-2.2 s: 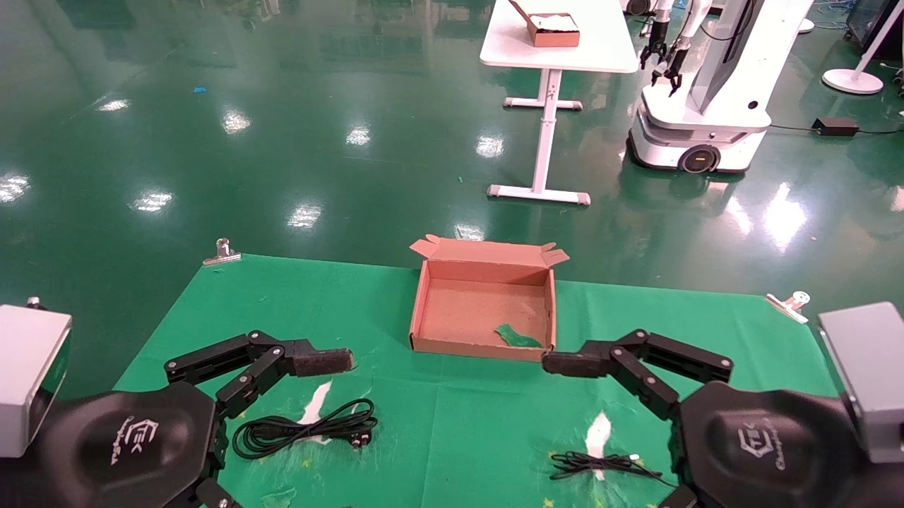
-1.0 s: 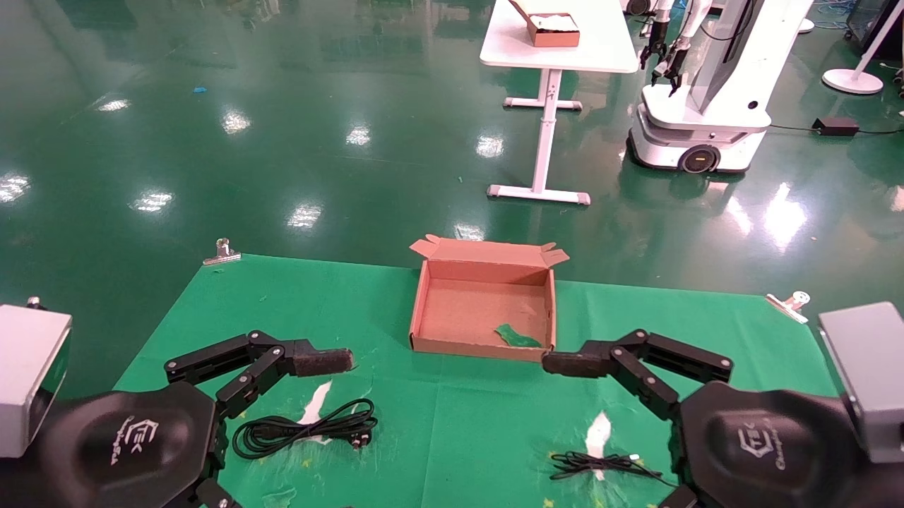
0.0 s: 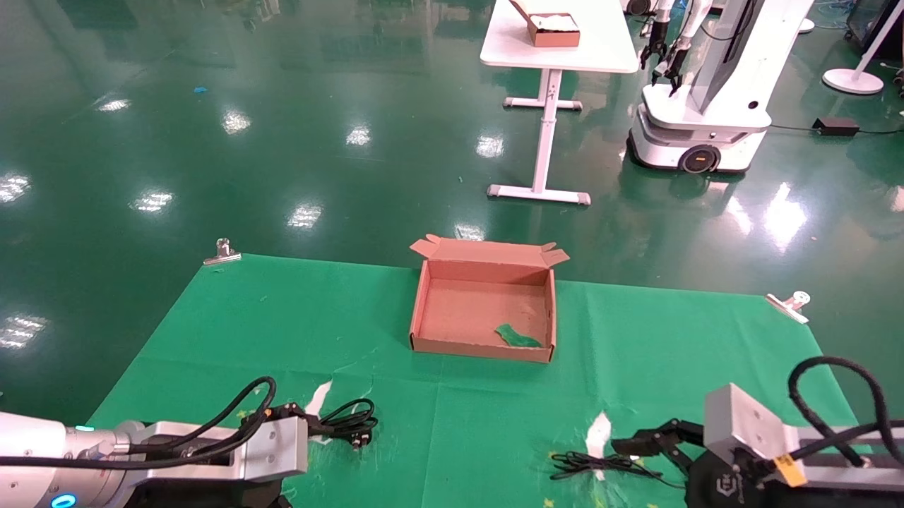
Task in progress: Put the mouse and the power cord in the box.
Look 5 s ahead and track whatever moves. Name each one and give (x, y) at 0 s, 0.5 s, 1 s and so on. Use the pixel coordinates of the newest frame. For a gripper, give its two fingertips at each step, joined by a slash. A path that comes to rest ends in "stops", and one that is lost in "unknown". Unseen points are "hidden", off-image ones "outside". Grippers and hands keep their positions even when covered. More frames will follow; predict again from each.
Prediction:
black coiled power cord: (304, 429) (304, 429) (304, 429) (304, 429) (304, 429) (304, 429) (304, 425) (305, 419) (368, 373) (430, 328) (493, 282)
black wired mouse: (725, 467) (725, 467) (725, 467) (725, 467) (725, 467) (725, 467) (725, 467) (725, 467) (714, 446) (704, 426) (694, 405)
robot's left gripper: outside/(328, 444) (319, 469)/(317, 410) (312, 438)/(307, 385) (309, 439)/(304, 386) (309, 439)/(304, 386) (309, 439)/(304, 386) (309, 436)/(305, 389) (311, 427)/(308, 398) (311, 417)/(310, 406) (349, 366)/(348, 359) (466, 301)/(465, 294)
robot's right gripper: outside/(616, 445) outside/(618, 435) outside/(627, 445) outside/(641, 454) (610, 482)/(609, 424) (602, 472)/(603, 417) (600, 470)/(601, 421) (597, 461)/(598, 432) (596, 451)/(596, 442) (603, 398)/(603, 393) (640, 329)/(640, 324)

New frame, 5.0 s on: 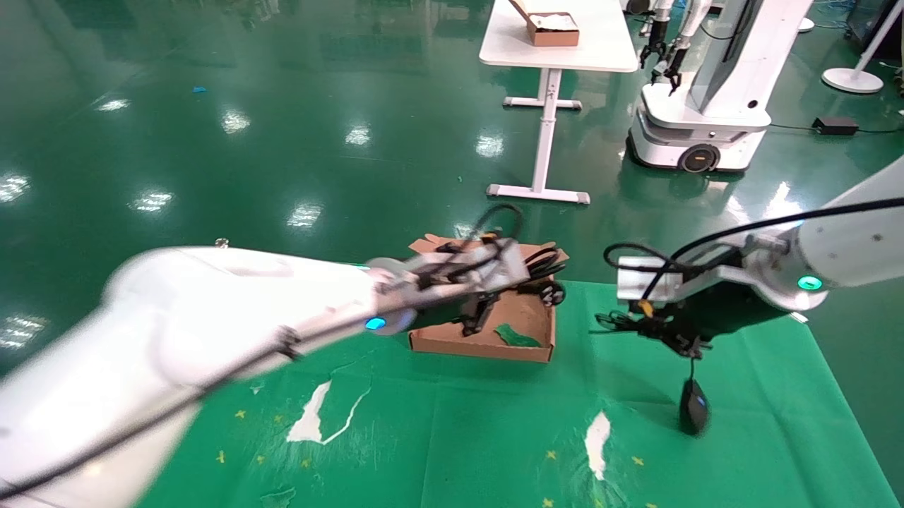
black coiled power cord: (493, 282) (488, 303) (482, 334) stops
black wired mouse: (694, 405) (669, 382) (671, 365) (594, 305) (493, 300) (479, 303) (488, 310) stops
robot's left gripper: (466, 301)/(465, 294) (484, 292)/(483, 284) (428, 280)/(424, 265) (294, 269)/(274, 240) (282, 277)/(254, 237) (280, 279)/(252, 236) (282, 278)/(253, 236) (282, 279)/(253, 236) (282, 279)/(253, 236) (299, 327)/(269, 288) (347, 403)/(318, 365)
robot's right gripper: (640, 329)/(640, 324) (665, 313)/(665, 309) (624, 269)/(624, 264) (543, 235)/(542, 230) (463, 247)/(462, 243) (464, 255)/(463, 250) (464, 260)/(461, 244) (460, 310)/(462, 271) (454, 358)/(469, 303) (466, 383)/(489, 317) (513, 432)/(531, 339)

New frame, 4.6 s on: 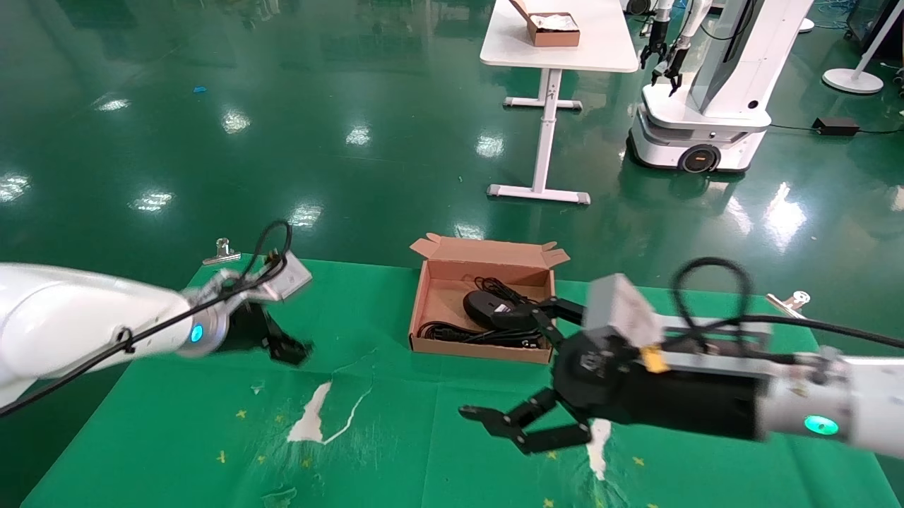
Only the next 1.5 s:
robot's left gripper: (307, 345)/(278, 307) (357, 413)/(328, 374) (391, 441)/(368, 390) (375, 470)/(364, 378)
robot's right gripper: (473, 388)/(495, 320) (526, 448)/(540, 346) (551, 486)/(558, 364) (551, 486)/(558, 364)

